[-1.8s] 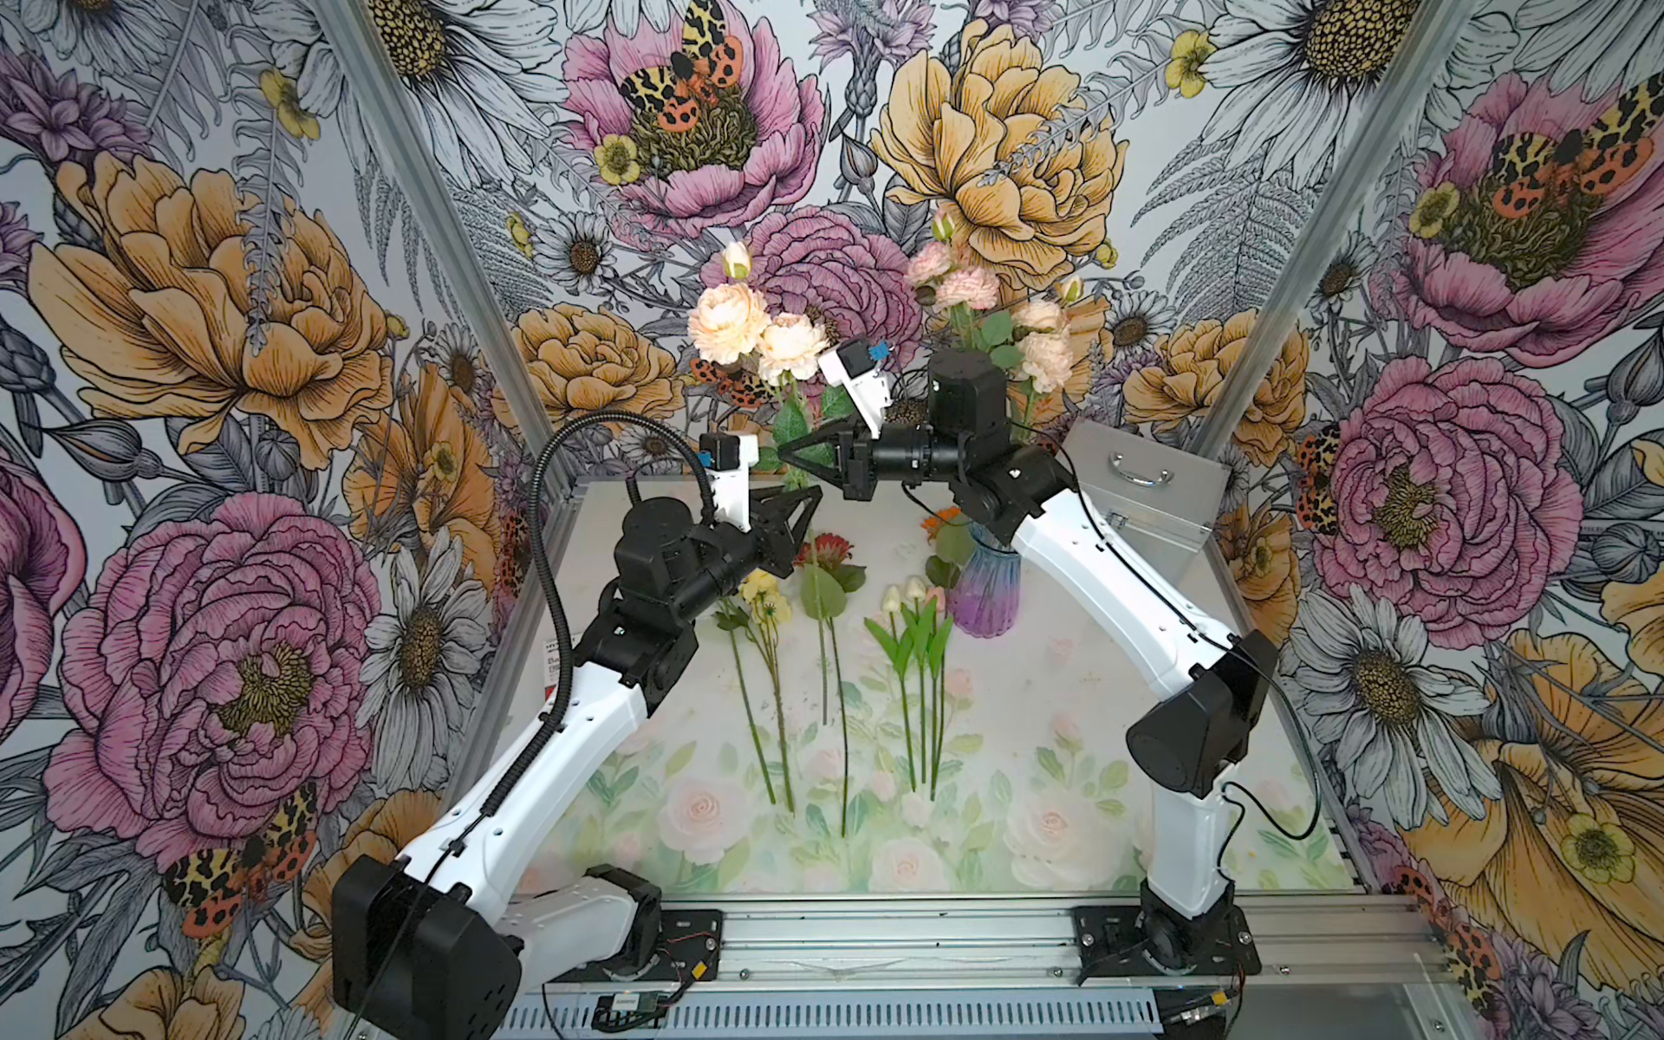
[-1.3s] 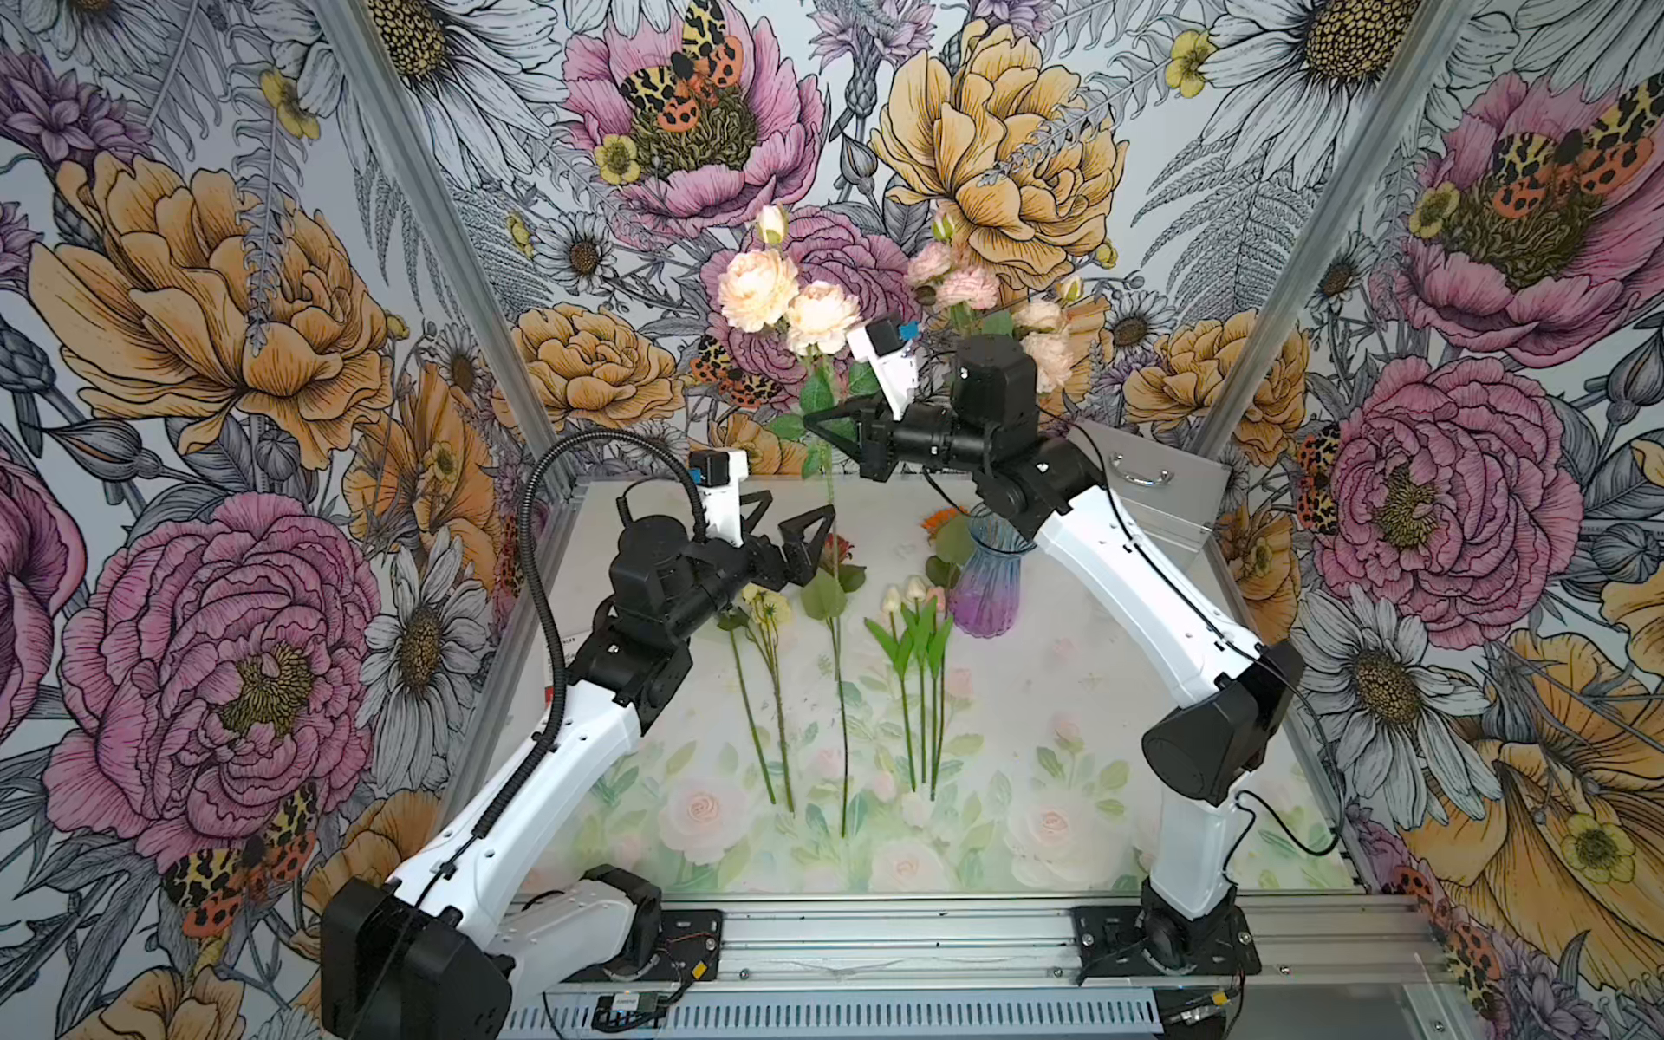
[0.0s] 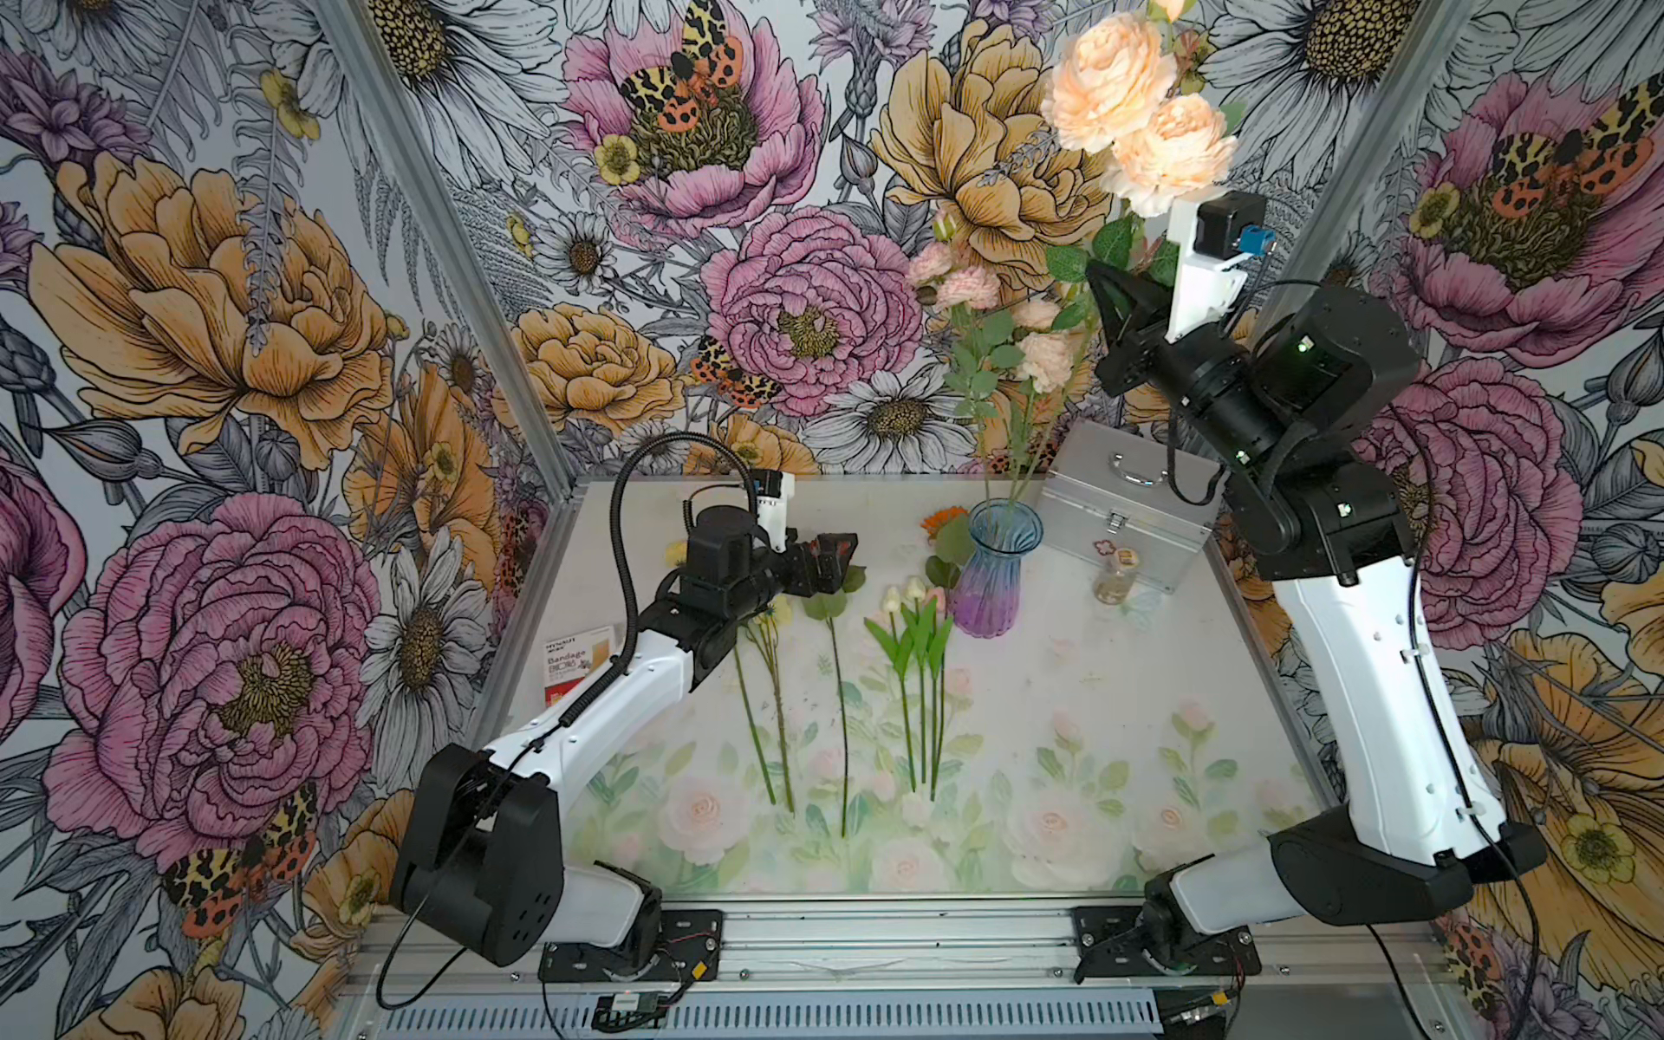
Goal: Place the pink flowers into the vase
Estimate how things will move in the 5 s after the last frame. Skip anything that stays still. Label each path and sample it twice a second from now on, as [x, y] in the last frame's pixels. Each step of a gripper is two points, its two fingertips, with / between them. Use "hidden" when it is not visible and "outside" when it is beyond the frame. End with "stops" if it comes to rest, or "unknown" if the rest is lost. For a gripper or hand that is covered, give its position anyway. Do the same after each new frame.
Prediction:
pale pink rose stem: [1118, 229] [1064, 283] [1026, 335] [978, 378] [930, 392] [915, 404] stops
pink tulip: [920, 671] [920, 671] [920, 671] [920, 671] [920, 671] [920, 671] [920, 671] [922, 671] [903, 640] [852, 582] [823, 543]
robot's left gripper: [799, 533]/[856, 540] [828, 545]/[884, 553] [863, 570]/[919, 578] [900, 619]/[938, 626] [928, 654]/[947, 658] [928, 663]/[944, 667] [928, 666]/[942, 669] [933, 666]/[938, 667] [914, 657]/[917, 657] [855, 562]/[857, 561] [823, 552]/[825, 552]
robot's right gripper: [1092, 265]/[1097, 263] [1040, 342]/[1045, 340] [1009, 403]/[1013, 401] [991, 415]/[1020, 404] [1003, 420]/[1043, 406] [1037, 410]/[1080, 398] [1046, 419]/[1088, 407] [1057, 420]/[1100, 409] [1053, 444]/[1094, 430] [1022, 477]/[1056, 463] [910, 502]/[939, 486]

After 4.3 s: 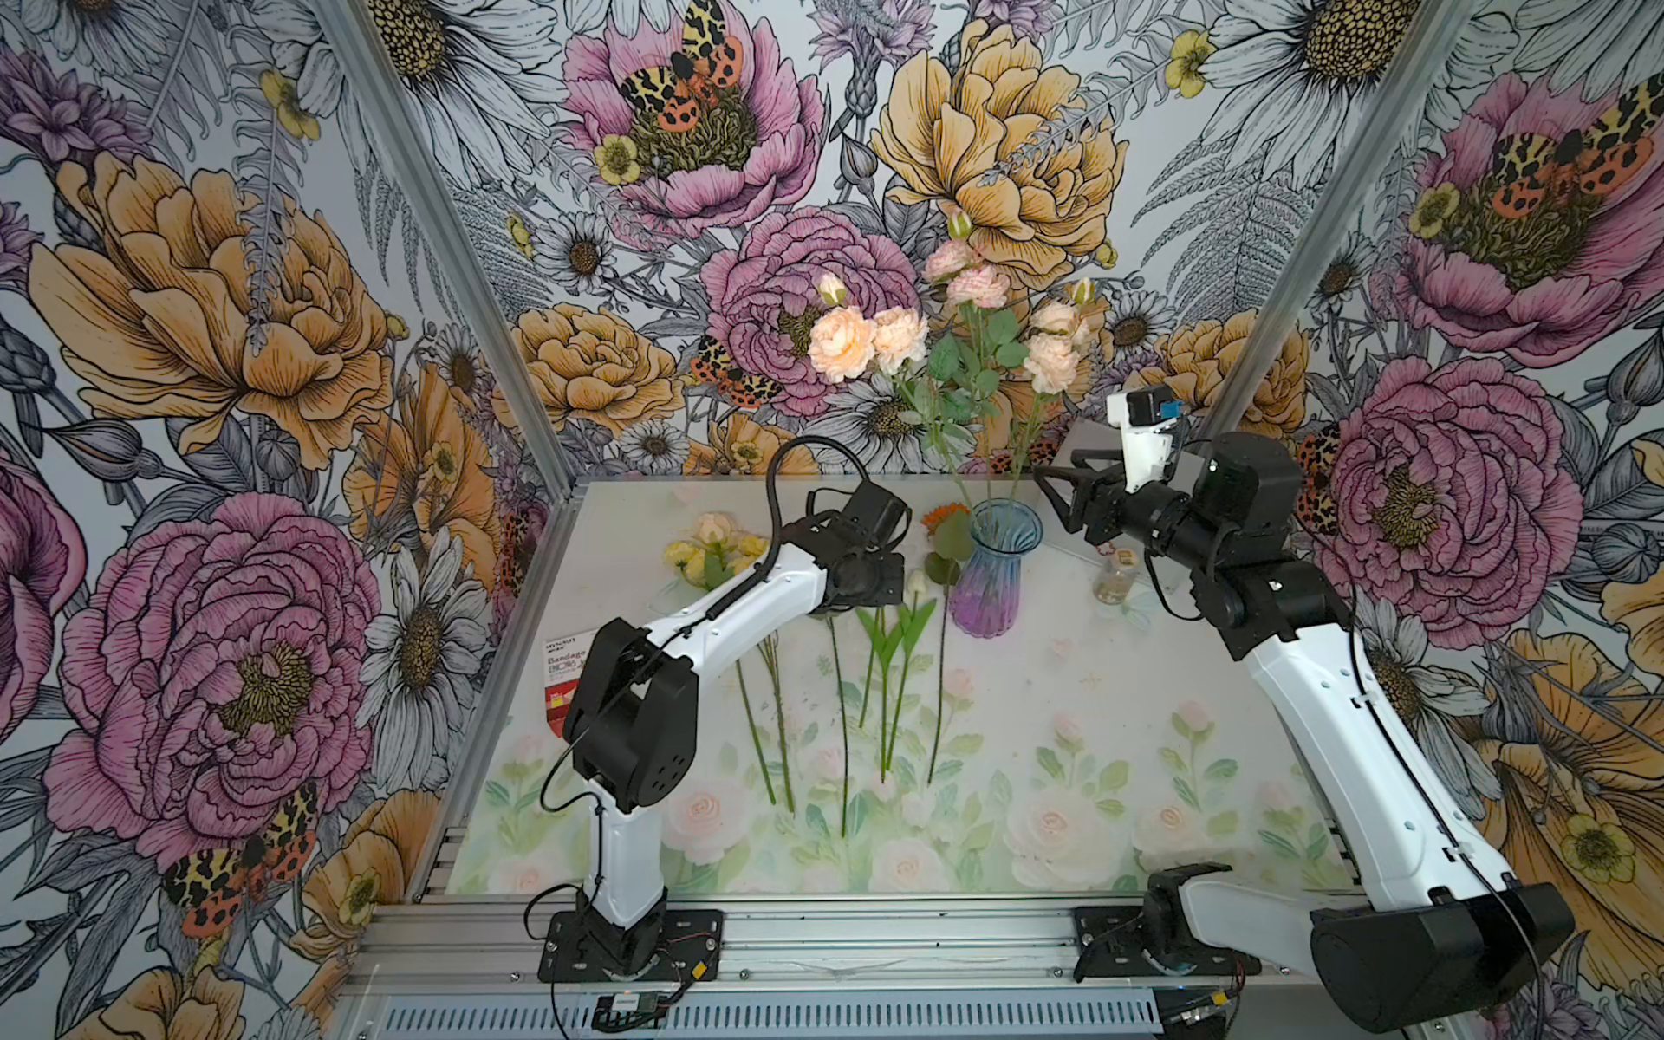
pink tulip: [881, 606] [828, 553] [816, 529] [807, 518] [806, 517] [811, 516] [814, 515] [812, 515] [858, 489] [947, 444] [1027, 407]
robot's left gripper: [880, 589]/[883, 589] [832, 553]/[834, 554] [820, 536]/[822, 536] [810, 535]/[813, 535] [808, 535]/[811, 535] [813, 536]/[816, 536] [817, 536]/[820, 537] [816, 534]/[822, 535] [779, 542]/[853, 554] [735, 567]/[811, 575] [729, 573]/[806, 578]
robot's right gripper: [1036, 470]/[1072, 456] [947, 497]/[977, 480] [860, 506]/[889, 490] [823, 495]/[851, 478] [808, 496]/[835, 479] [800, 492]/[826, 475] [804, 488]/[810, 484] [805, 484]/[807, 483] [830, 466]/[831, 465] [958, 396]/[960, 395] [1034, 379]/[1037, 378]

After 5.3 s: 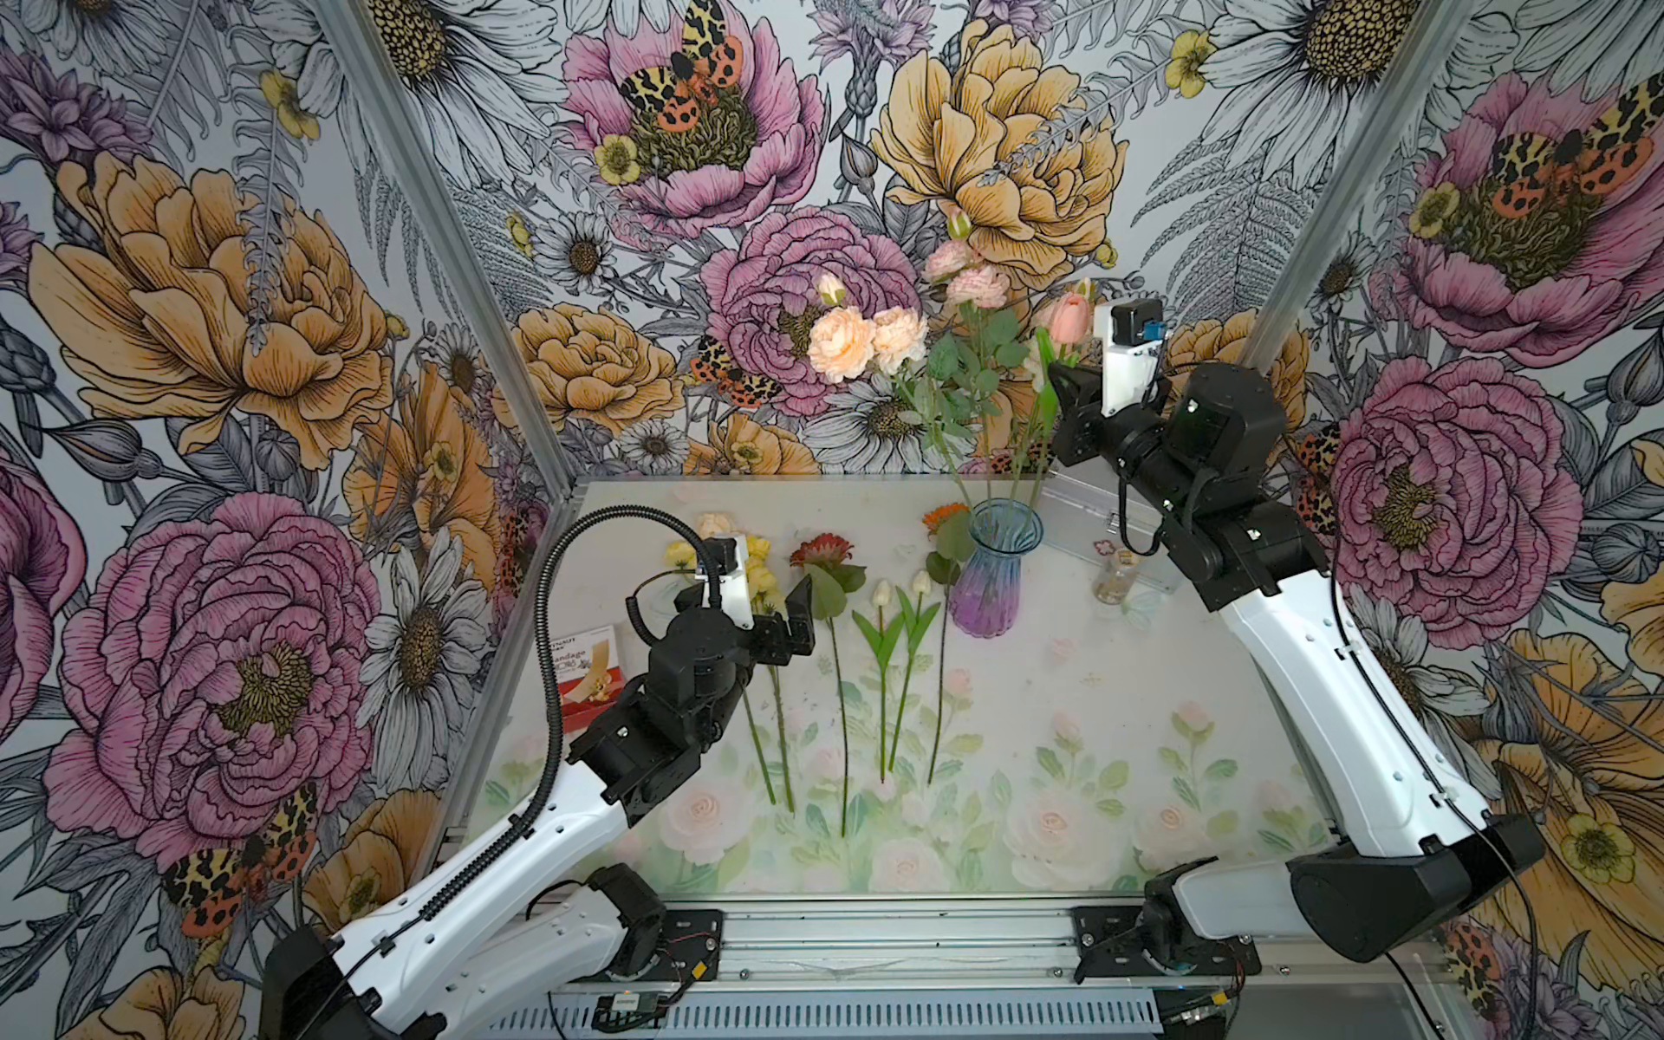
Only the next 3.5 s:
pink tulip: [1050, 398] [1022, 449] [998, 507] [993, 518] stops
robot's left gripper: [732, 575]/[808, 580] [734, 586]/[808, 590] [732, 588]/[806, 591] [725, 588]/[798, 590] [679, 584]/[746, 576] [633, 613]/[695, 598] stops
robot's right gripper: [1052, 368]/[1055, 367] [1019, 397]/[1022, 396] [999, 473]/[1001, 473] [995, 492]/[1009, 488] [1024, 505]/[1072, 495] [1115, 571]/[1169, 579] [1094, 601]/[1144, 606] [1072, 612]/[1136, 612]

